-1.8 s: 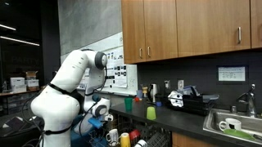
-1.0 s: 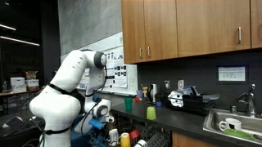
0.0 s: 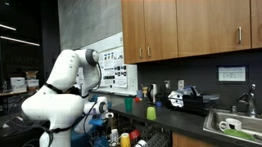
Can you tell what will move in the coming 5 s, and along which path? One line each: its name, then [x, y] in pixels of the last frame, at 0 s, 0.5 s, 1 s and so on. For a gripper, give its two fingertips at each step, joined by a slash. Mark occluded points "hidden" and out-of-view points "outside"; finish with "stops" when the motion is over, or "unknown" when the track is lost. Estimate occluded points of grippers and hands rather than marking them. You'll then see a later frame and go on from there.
gripper: [108, 140]/[101, 138] [112, 139]/[105, 138] [110, 141]/[103, 140] [106, 138]/[99, 137] [103, 139]/[96, 137] [104, 138]/[97, 137] [107, 139]/[99, 137] [108, 144]/[100, 142] [105, 145]/[102, 145] [104, 145]/[102, 145] [103, 144]/[101, 144]

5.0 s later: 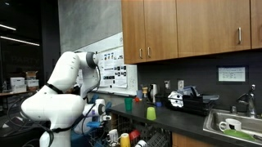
blue plastic cup: [99, 144] [99, 141] [99, 135] [102, 132] [103, 140] [103, 142] stops
gripper: [103, 144]/[101, 144] [103, 141]/[101, 140] [103, 135]/[101, 135] [106, 127]/[104, 126] [108, 119]/[106, 119] [105, 125]/[101, 123] [103, 134]/[97, 130] [103, 138]/[97, 134] [104, 141]/[98, 137] [104, 144]/[98, 140] [105, 145]/[99, 142]

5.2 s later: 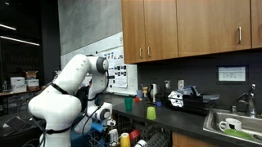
blue plastic cup: [104, 143] [104, 143] [104, 143] [102, 143] [101, 140] [100, 137] [100, 135] [102, 135] [103, 134] [103, 134] [104, 132]
gripper: [105, 145]/[99, 142] outside/[102, 145] [105, 145]/[102, 145] [105, 144]/[102, 143] [104, 139]/[102, 138] [104, 135]/[101, 134] [105, 132]/[102, 131] [107, 132]/[105, 131] [108, 134]/[105, 132] [107, 134]/[105, 132] [109, 135]/[107, 132]

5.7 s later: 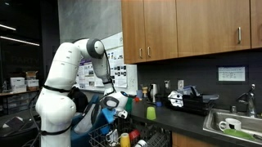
blue plastic cup: [105, 129] [105, 129] [105, 129] [106, 127] [108, 123] [110, 115] [109, 110] [108, 106] [109, 105] [111, 105] [113, 105]
gripper: [110, 133]/[108, 129] [110, 131]/[108, 127] [110, 131]/[108, 127] [110, 131]/[108, 127] [112, 126]/[111, 123] [114, 119]/[112, 116] [114, 111]/[112, 109] [113, 108]/[110, 105] [112, 107]/[111, 104] [114, 106]/[113, 103] [117, 106]/[116, 103]

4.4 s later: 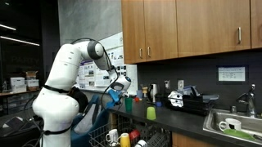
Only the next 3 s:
blue plastic cup: [111, 105] [113, 105] [116, 106] stops
gripper: [114, 106]/[112, 103] [116, 105]/[115, 103] [119, 106]/[117, 104] [121, 107]/[119, 102] [120, 110]/[116, 104] [116, 111]/[111, 105] [113, 112]/[108, 108]

